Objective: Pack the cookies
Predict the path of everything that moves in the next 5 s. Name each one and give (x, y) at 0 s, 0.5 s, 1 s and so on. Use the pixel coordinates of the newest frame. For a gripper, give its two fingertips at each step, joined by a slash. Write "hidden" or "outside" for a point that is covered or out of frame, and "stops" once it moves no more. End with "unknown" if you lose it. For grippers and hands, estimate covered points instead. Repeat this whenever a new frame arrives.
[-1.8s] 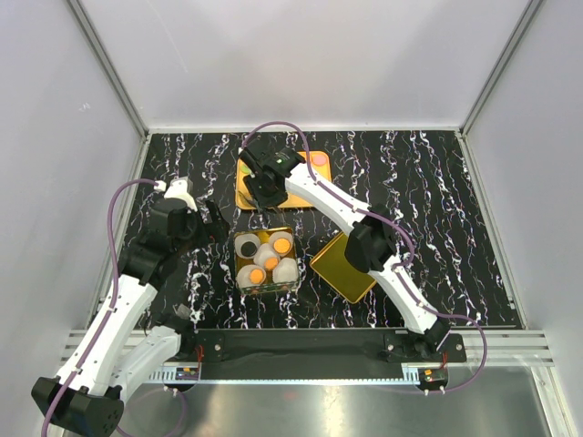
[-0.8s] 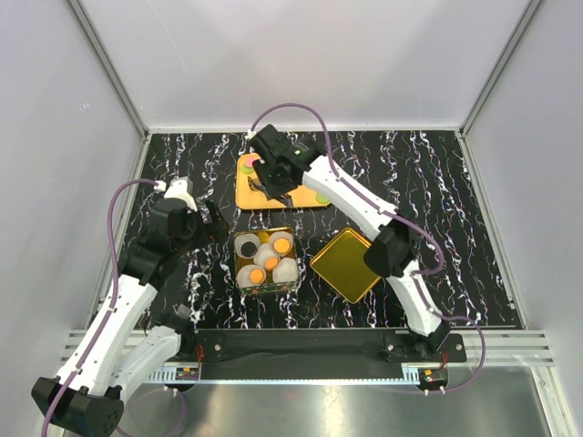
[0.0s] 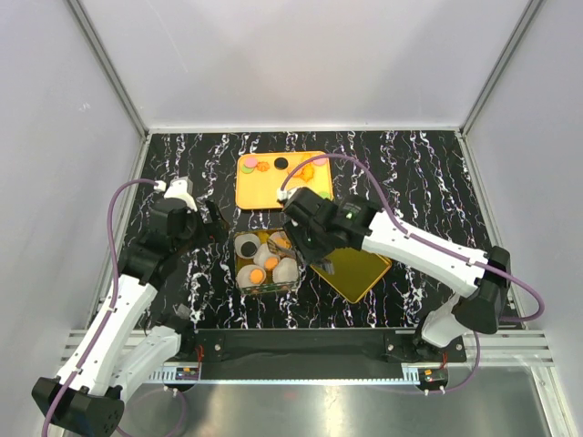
round orange cookie: (281, 244) (284, 258) (285, 263) (286, 263) (286, 265) (287, 267) (287, 270) stops
metal tongs: (301, 256) (303, 269) (305, 275) (306, 276) (306, 277) (307, 279) (306, 280) (314, 268) (367, 200) (386, 189) (384, 193)
robot's right gripper: (301, 260)/(310, 254) (304, 276)/(313, 271) (306, 279)/(315, 274) (306, 278)/(315, 273) (306, 279)/(315, 274) (307, 283)/(316, 277) (305, 284)/(318, 277) (303, 275)/(317, 266) (357, 193)/(372, 194) (390, 184)/(403, 188) (376, 188)/(395, 192)

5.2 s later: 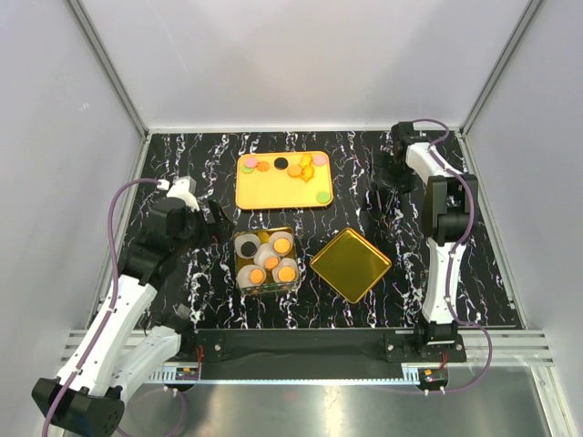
green Christmas tin lid with gold inside: (351, 265) (351, 265) (351, 265) (351, 265) (346, 250) (341, 239) (338, 215) (334, 209) (331, 210) (307, 199) (312, 200)
robot's left gripper: (202, 230)/(233, 225) (202, 230)/(232, 224) (211, 230)/(240, 226) (243, 231)/(271, 231) (272, 231)/(300, 231) (287, 218)/(316, 215) (286, 210)/(313, 205) (310, 203)/(323, 200) (314, 203)/(316, 203) (294, 195)/(296, 193) (291, 199)/(293, 198)
robot's right gripper: (374, 188)/(397, 193) (381, 178)/(404, 183) (375, 244)/(393, 248) (368, 245)/(384, 248) (372, 243)/(375, 244) (371, 240)/(371, 240) (370, 219)/(370, 219) (363, 214)/(363, 214) (357, 209)/(367, 212) (315, 224)/(332, 216) (298, 236)/(312, 220)

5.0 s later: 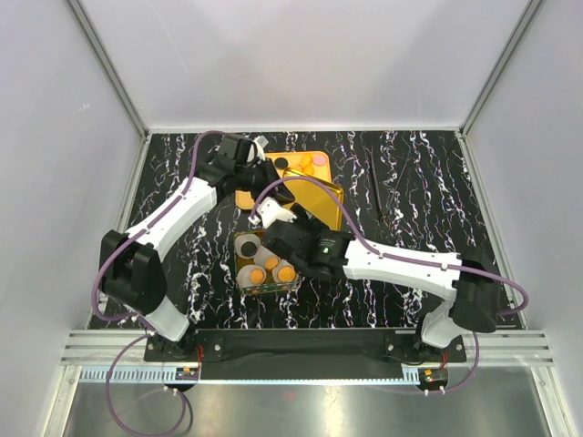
green Christmas tin lid with gold inside: (312, 200) (309, 199) (306, 195) (308, 193) (294, 202) (255, 227) (256, 241) (259, 245) (261, 250) (267, 249) (269, 251)
robot's left gripper: (291, 199)/(293, 198) (289, 196)/(291, 195) (284, 195)/(293, 189) (243, 161)/(266, 147) (201, 146)/(228, 131) (196, 223)/(224, 209) (212, 246)/(237, 233) (226, 249)/(247, 238) (230, 250)/(250, 239) (231, 252)/(252, 241) (234, 256)/(256, 245)
robot's right gripper: (298, 235)/(313, 219) (300, 221)/(308, 210) (300, 212)/(302, 210) (303, 211)/(305, 209) (292, 196)/(294, 195) (263, 220)/(263, 220) (263, 233)/(263, 233) (266, 236)/(267, 236) (270, 240)/(270, 241) (276, 240)/(276, 241) (285, 237)/(287, 241)

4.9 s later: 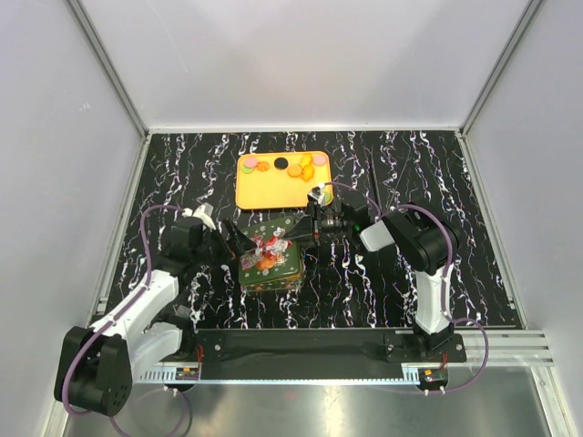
robot's left gripper: (234, 255)/(255, 245) (240, 256)/(262, 247) (240, 253)/(263, 244) (239, 252)/(264, 243) (241, 254)/(267, 246) (241, 251)/(267, 244) (242, 241)/(268, 233) (240, 240)/(267, 232) (242, 236)/(268, 228) (243, 233)/(269, 224) (240, 231)/(268, 223)
robot's right gripper: (284, 238)/(285, 241) (298, 237)/(300, 241) (307, 237)/(309, 243) (301, 241)/(309, 247) (298, 249)/(304, 252) (298, 245)/(308, 250) (296, 222)/(306, 227) (298, 226)/(308, 231) (297, 223)/(306, 227) (296, 223)/(302, 227) (292, 237)/(297, 239)

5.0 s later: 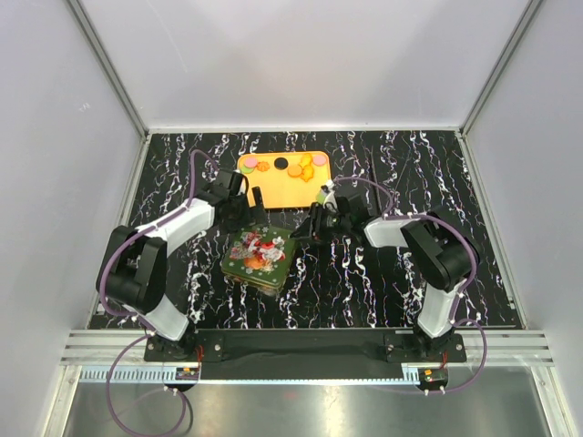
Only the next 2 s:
green Christmas tin lid with gold inside: (260, 255) (253, 262) (267, 256) (279, 257) (280, 257)
square cookie tin with paper cups: (260, 259) (253, 266) (267, 260) (280, 262) (281, 262)
robot's left gripper: (240, 230)/(267, 223) (238, 237)/(264, 229) (241, 237)/(264, 223) (229, 210)/(255, 197) (210, 208)/(239, 202)
robot's right gripper: (291, 238)/(296, 240) (287, 246)/(292, 248) (294, 230)/(299, 232) (296, 197)/(316, 202) (330, 175)/(355, 178)

